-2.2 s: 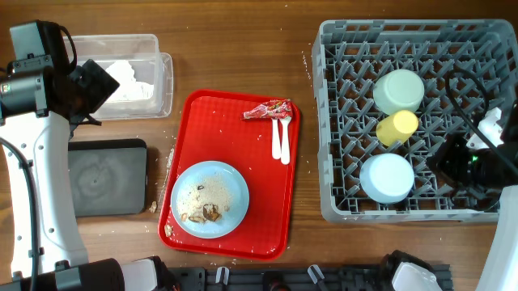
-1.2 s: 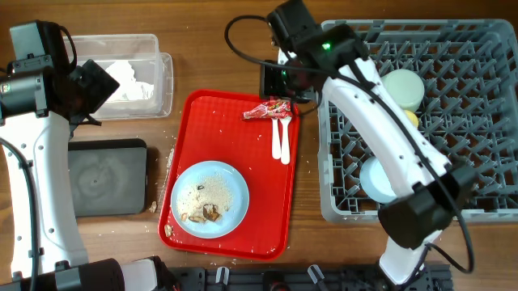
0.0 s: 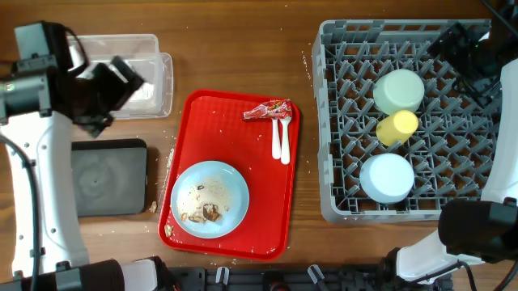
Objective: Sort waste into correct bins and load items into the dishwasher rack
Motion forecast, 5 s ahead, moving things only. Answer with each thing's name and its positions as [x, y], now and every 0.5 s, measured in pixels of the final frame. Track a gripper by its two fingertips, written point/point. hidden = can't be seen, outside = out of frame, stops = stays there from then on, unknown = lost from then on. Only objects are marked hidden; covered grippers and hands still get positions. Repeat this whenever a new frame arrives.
red snack wrapper: [268, 110] [268, 110] [268, 110] [268, 110] [264, 82] [259, 53] [189, 37] [75, 30] hidden [113, 78] [113, 78]
robot's left gripper: [113, 114]/[144, 81] [204, 85]/[244, 95] [245, 95]/[263, 120] [250, 104]/[263, 128] [256, 112]/[261, 122] [257, 114]/[257, 114] [150, 24]/[150, 24] [101, 49]/[105, 40] [91, 68]/[91, 60] [89, 84]/[91, 57] [59, 158]/[57, 109]

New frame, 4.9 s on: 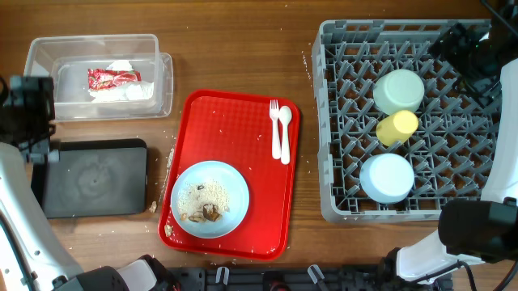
robot's left gripper: [57, 137]/[53, 88] [56, 163]/[55, 114] stops
robot's right gripper: [437, 55]/[470, 89] [426, 52]/[451, 92] [327, 69]/[364, 94] [320, 70]/[359, 93] [296, 78]/[338, 95] [281, 87]/[323, 94] [263, 117]/[299, 120] [259, 118]/[289, 120] [262, 122]/[280, 123] [264, 126]/[282, 127] [267, 129]/[278, 129]

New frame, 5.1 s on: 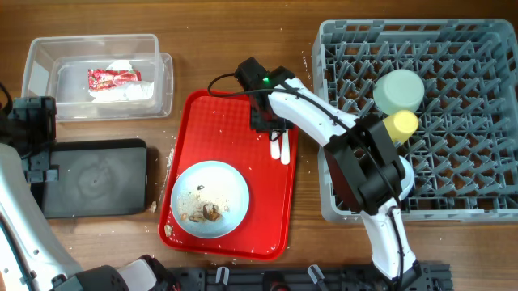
white plastic fork: [274, 129] [279, 125] [328, 76] [334, 92] [334, 100] stops
robot's right gripper: [269, 129]/[275, 129] [279, 123]/[281, 123] [330, 67]/[332, 67] [341, 68]/[348, 69] [327, 82]/[338, 83] [266, 110]/[288, 111] [266, 130]/[287, 132] [276, 138]/[281, 138] [293, 119]/[293, 119] [293, 89]/[307, 90] [272, 122]/[288, 124]

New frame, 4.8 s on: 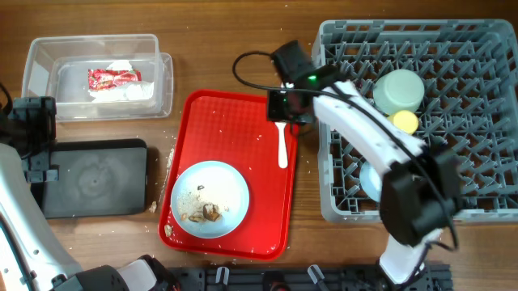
white plastic spoon: [282, 138] [282, 138] [282, 138] [299, 127] [338, 87] [335, 95] [333, 99] stops
robot's right gripper: [270, 114]/[285, 117] [272, 123]/[291, 126] [277, 122]/[281, 123] [292, 116]/[293, 117] [359, 58]/[361, 58] [330, 80]/[349, 81] [278, 93]/[299, 92] [262, 108]/[295, 109] [415, 60]/[453, 88] stops

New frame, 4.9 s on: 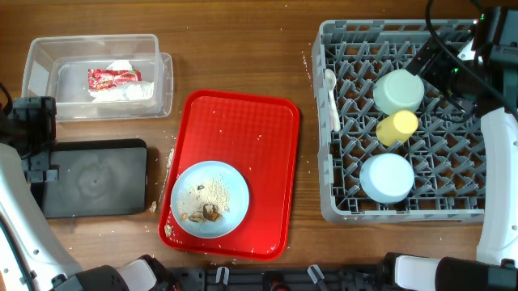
light blue plate: [210, 199] [210, 199] [210, 199] [210, 199] [210, 199] [210, 199] [210, 199] [211, 199] [209, 196] [202, 188] [191, 177]
rice and food scraps: [206, 201] [206, 201] [206, 201] [206, 201] [206, 201] [206, 201] [206, 201] [207, 201] [205, 200] [198, 195] [187, 189]
robot's left gripper: [55, 164]/[54, 115] [55, 164]/[54, 115] [55, 164]/[54, 115] [130, 176]/[159, 137] [208, 161]/[245, 149] [232, 185]/[249, 173] [233, 184]/[246, 175] [239, 181]/[244, 178] [240, 178]/[240, 178] [236, 170]/[236, 170] [232, 160]/[232, 160]

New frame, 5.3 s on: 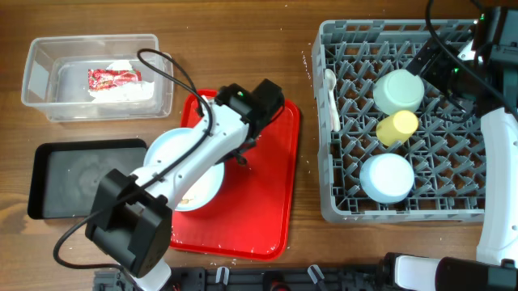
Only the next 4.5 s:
light blue plate: [184, 169] [141, 153] [111, 150] [92, 148] [86, 145] [93, 144] [114, 154] [148, 155] [187, 153] [227, 150]
rice and food scraps: [180, 184] [142, 172] [117, 170] [98, 177] [94, 188] stops
robot's left gripper: [218, 151]/[218, 151] [164, 121]/[164, 121] [105, 111]/[105, 110] [77, 117]/[77, 117] [64, 113]/[64, 113] [59, 115]/[59, 115] [82, 130]/[82, 130] [192, 115]/[192, 115] [255, 129]/[256, 129] [231, 133]/[247, 127]
robot's right gripper: [416, 60]/[454, 88] [416, 60]/[454, 88] [416, 60]/[454, 88] [416, 60]/[454, 88] [416, 60]/[454, 88] [416, 60]/[454, 88] [416, 60]/[454, 88] [416, 60]/[454, 88] [416, 60]/[454, 88] [390, 67]/[425, 94]

